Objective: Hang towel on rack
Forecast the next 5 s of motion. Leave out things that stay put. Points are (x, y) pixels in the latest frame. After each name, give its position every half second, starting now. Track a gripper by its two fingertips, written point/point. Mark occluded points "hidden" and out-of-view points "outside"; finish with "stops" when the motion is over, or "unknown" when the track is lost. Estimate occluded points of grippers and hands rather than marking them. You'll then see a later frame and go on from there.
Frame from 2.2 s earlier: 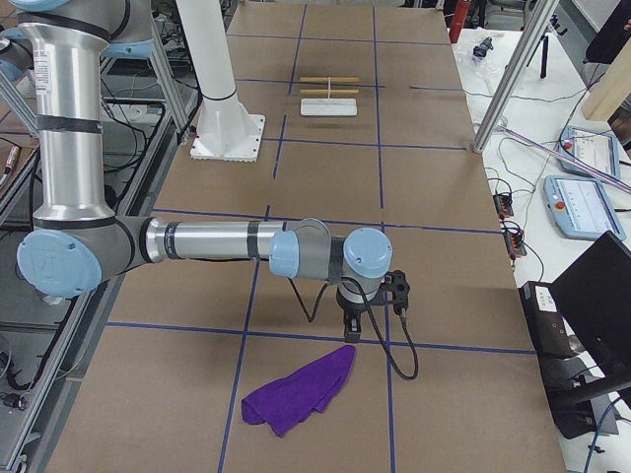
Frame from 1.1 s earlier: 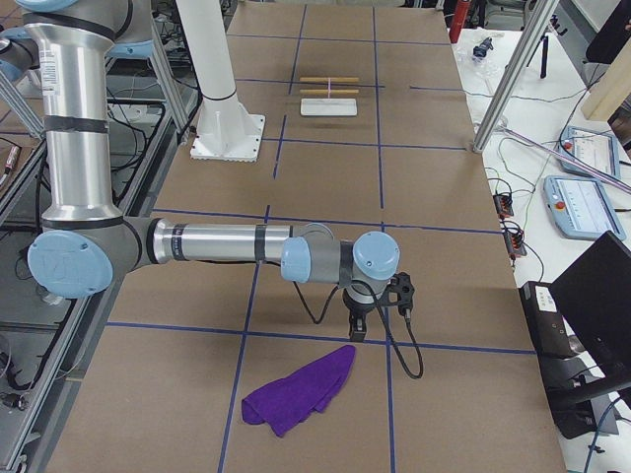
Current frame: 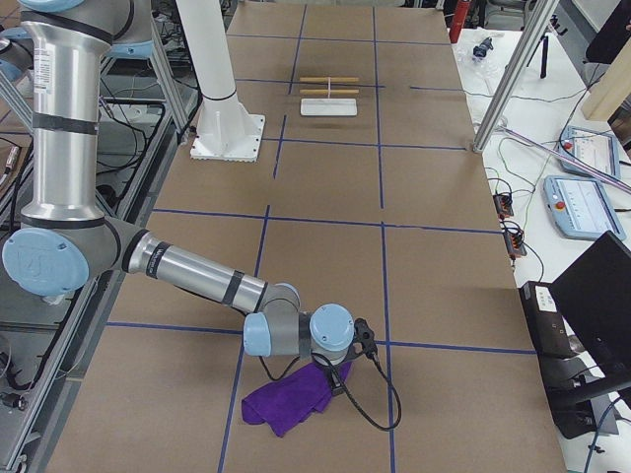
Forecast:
purple towel: (300, 391) (300, 391) (300, 391) (300, 391) (301, 392) (302, 392) (314, 384) (370, 343) (413, 291) (414, 209) (406, 139)
left gripper: (337, 395)/(339, 387) (332, 404)/(335, 396) (327, 412)/(330, 404) (324, 418)/(327, 410) (326, 412)/(328, 406) (328, 407)/(330, 402) (339, 393)/(341, 389) (389, 340)/(391, 336) (424, 279)/(425, 275) (417, 198)/(419, 195) (404, 129)/(405, 126)

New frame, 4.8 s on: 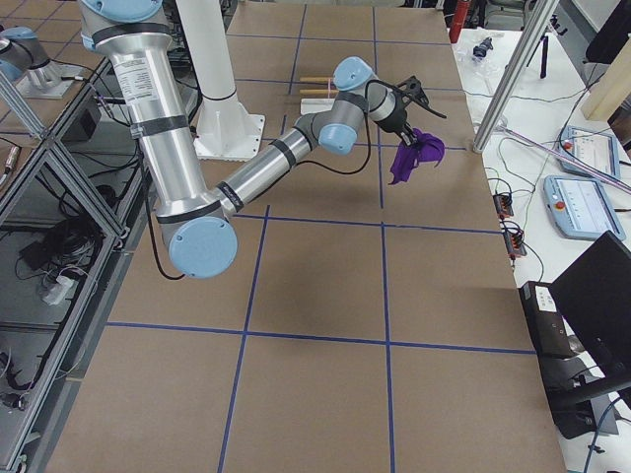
purple towel: (415, 154) (387, 109) (368, 84) (353, 71) (347, 66) stops
left gripper: (412, 144)/(414, 141) (386, 98)/(388, 95) (366, 75)/(366, 71) (348, 64)/(348, 61) (341, 60)/(341, 56) (339, 58)/(339, 54) (338, 57)/(338, 53) (337, 56)/(337, 49) (339, 74)/(341, 68) (341, 98)/(346, 92) (344, 121)/(351, 116)
right gripper: outside (388, 26)/(399, 12) (377, 33)/(390, 24) (360, 46)/(375, 45) (351, 51)/(368, 53) (349, 52)/(365, 55) (351, 51)/(361, 54) (353, 50)/(359, 52) (351, 46)/(357, 48) (349, 43)/(354, 44) (347, 39)/(352, 39)

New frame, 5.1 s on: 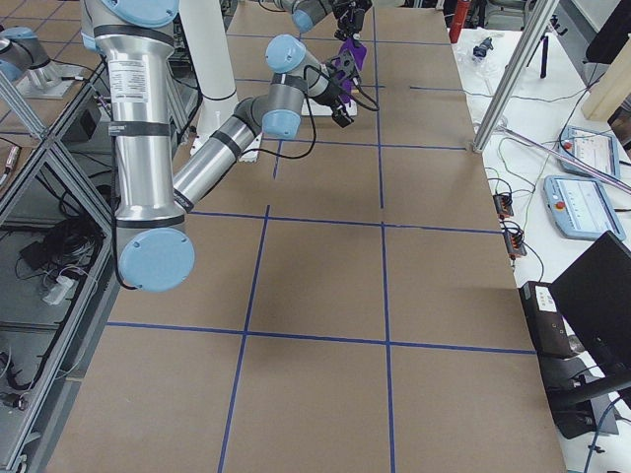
purple towel: (349, 65) (346, 73) (343, 81) (340, 85) (336, 84) (332, 84) (330, 85) (330, 88) stops
left gripper: (344, 126)/(352, 121) (348, 167)/(354, 162) (352, 209)/(357, 204) (354, 233)/(358, 228) (353, 240)/(357, 235) (352, 248)/(357, 243) (352, 253)/(357, 248) (353, 254)/(358, 249) (354, 255)/(358, 251) (353, 260)/(358, 256) (352, 272)/(358, 268)
right gripper: (347, 38)/(351, 38) (346, 49)/(350, 49) (345, 60)/(349, 59) (343, 64)/(347, 63) (340, 61)/(344, 60) (337, 59)/(340, 57) (336, 57)/(339, 55) (338, 57)/(341, 55) (339, 57)/(343, 55) (343, 53)/(347, 52) (351, 43)/(354, 42)

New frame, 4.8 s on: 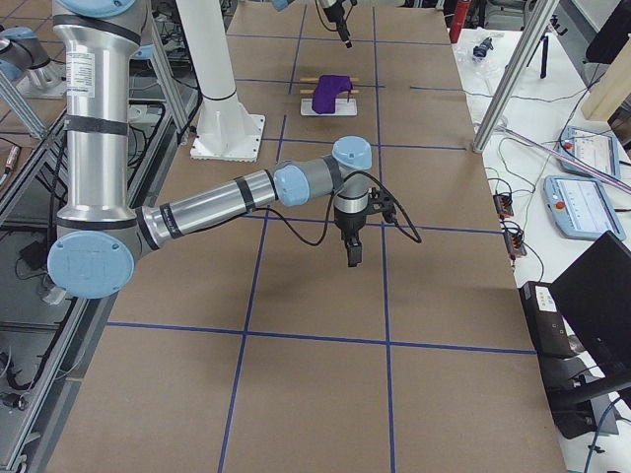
left gripper: (352, 266)/(358, 262) (352, 284)/(357, 281) (351, 304)/(354, 300) (347, 326)/(348, 321) (348, 339)/(348, 334) (348, 346)/(348, 342) (350, 345)/(350, 340) (351, 344)/(351, 339) stops
right gripper: (348, 47)/(351, 46) (356, 34)/(359, 33) (362, 25)/(365, 25) outside outside outside outside outside outside outside outside

